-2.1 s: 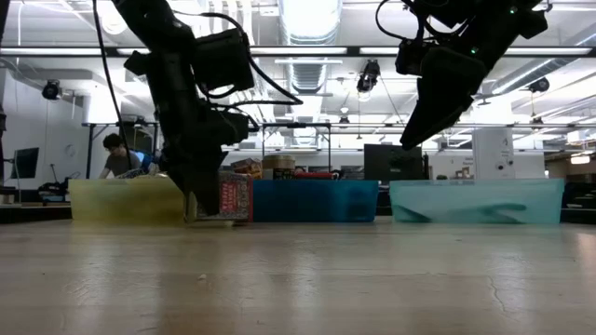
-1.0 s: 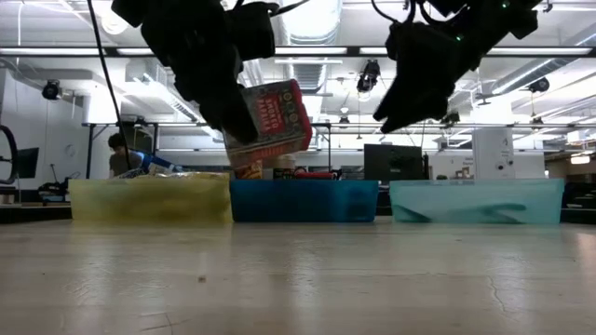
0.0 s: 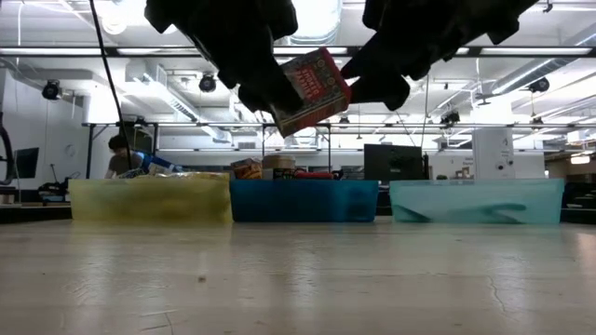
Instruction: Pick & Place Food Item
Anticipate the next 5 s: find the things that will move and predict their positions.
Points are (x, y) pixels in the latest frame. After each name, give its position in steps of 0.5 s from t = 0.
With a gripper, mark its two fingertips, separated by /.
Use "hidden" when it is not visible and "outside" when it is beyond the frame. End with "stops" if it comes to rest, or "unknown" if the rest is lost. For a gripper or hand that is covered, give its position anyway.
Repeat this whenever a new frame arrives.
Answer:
red and grey food box: (308, 91) (312, 86) (314, 83) (318, 83) (329, 90) (349, 87) (351, 109) (348, 138) (344, 166) (343, 178) (341, 186)
robot's left gripper: (303, 118)/(300, 106) (307, 115)/(304, 103) (310, 110)/(306, 97) (310, 110)/(306, 96) (291, 119)/(288, 93) (245, 108)/(249, 80) (237, 103)/(239, 72) (224, 100)/(218, 75) (200, 94)/(189, 66) stops
robot's right gripper: (341, 76)/(338, 101) (326, 47)/(324, 77) (318, 62)/(316, 89) (319, 66)/(317, 87) (331, 79)/(331, 97) (350, 75)/(357, 84) (345, 119)/(354, 125) (332, 142)/(342, 145) (337, 158)/(346, 161) (336, 176)/(345, 179) (336, 185)/(345, 187)

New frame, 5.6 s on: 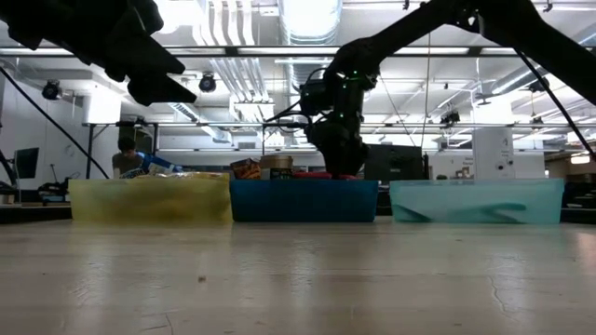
robot's left gripper: (196, 100)/(184, 72) (198, 96)/(187, 68) (204, 82)/(197, 53) (207, 66)/(211, 46) (190, 102)/(193, 77) (172, 112)/(164, 85) (168, 126)/(160, 103) (164, 138)/(153, 119) (164, 134)/(151, 116) (163, 134)/(156, 109) (162, 137)/(156, 110)
robot's right gripper: (331, 182)/(345, 186) (335, 151)/(349, 158) (337, 94)/(350, 107) (368, 28)/(370, 60) (402, 27)/(390, 64) (416, 47)/(397, 80) (430, 68)/(408, 98) (467, 64)/(426, 92) (478, 59)/(430, 85) (473, 62)/(428, 89) (468, 62)/(427, 93)

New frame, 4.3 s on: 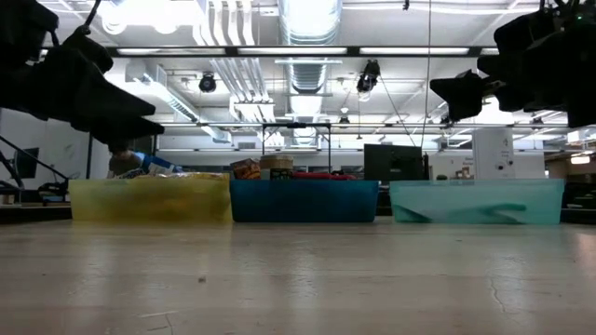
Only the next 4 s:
robot's right gripper: (473, 66)/(428, 87) (468, 61)/(426, 92) (468, 62)/(427, 94) (492, 51)/(445, 89) (525, 60)/(468, 85) stops

